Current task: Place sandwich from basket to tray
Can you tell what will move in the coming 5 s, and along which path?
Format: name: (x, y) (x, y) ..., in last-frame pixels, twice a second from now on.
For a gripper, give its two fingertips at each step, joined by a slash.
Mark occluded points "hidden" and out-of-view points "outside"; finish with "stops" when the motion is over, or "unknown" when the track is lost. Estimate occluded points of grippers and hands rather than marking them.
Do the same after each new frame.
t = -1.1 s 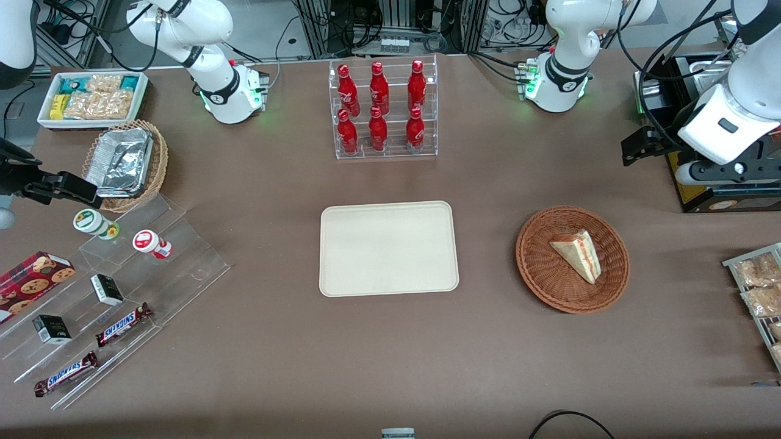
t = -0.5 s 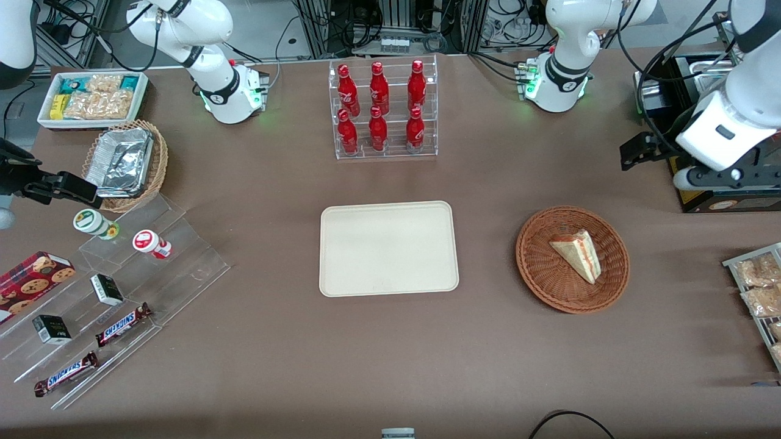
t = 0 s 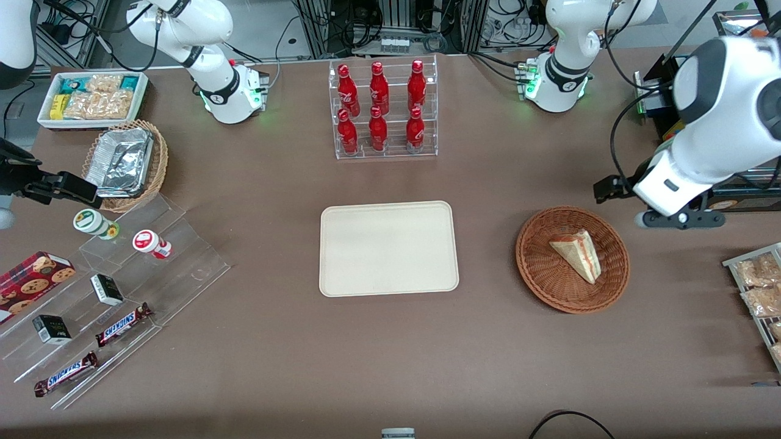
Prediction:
triangular sandwich: (578, 255) (578, 255) (578, 255) (578, 255) (578, 255) (578, 255) (577, 255) (553, 253) (529, 252) (480, 249) (419, 245)
gripper: (599, 200)/(642, 200) (581, 221)/(620, 221) (574, 233)/(610, 232) (576, 244)/(607, 233) (578, 258)/(598, 235) (573, 257)/(593, 234) (567, 254)/(586, 233) (572, 247)/(579, 239) (549, 236)/(554, 234) (475, 225)/(480, 224) (412, 222)/(417, 221)

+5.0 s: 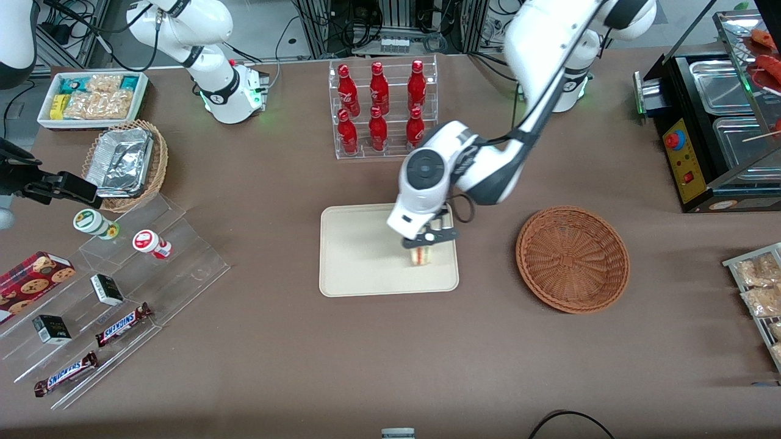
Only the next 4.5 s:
triangular sandwich: (420, 245) (407, 247) (394, 249) stops
gripper: (416, 223)/(421, 222) (391, 226)/(396, 224) (390, 230)/(395, 229) (390, 235)/(395, 233) (380, 239)/(402, 231) (372, 233)/(405, 223) (394, 225)/(432, 214) (467, 232)/(508, 225) (544, 210)/(589, 210) (613, 182)/(661, 185)

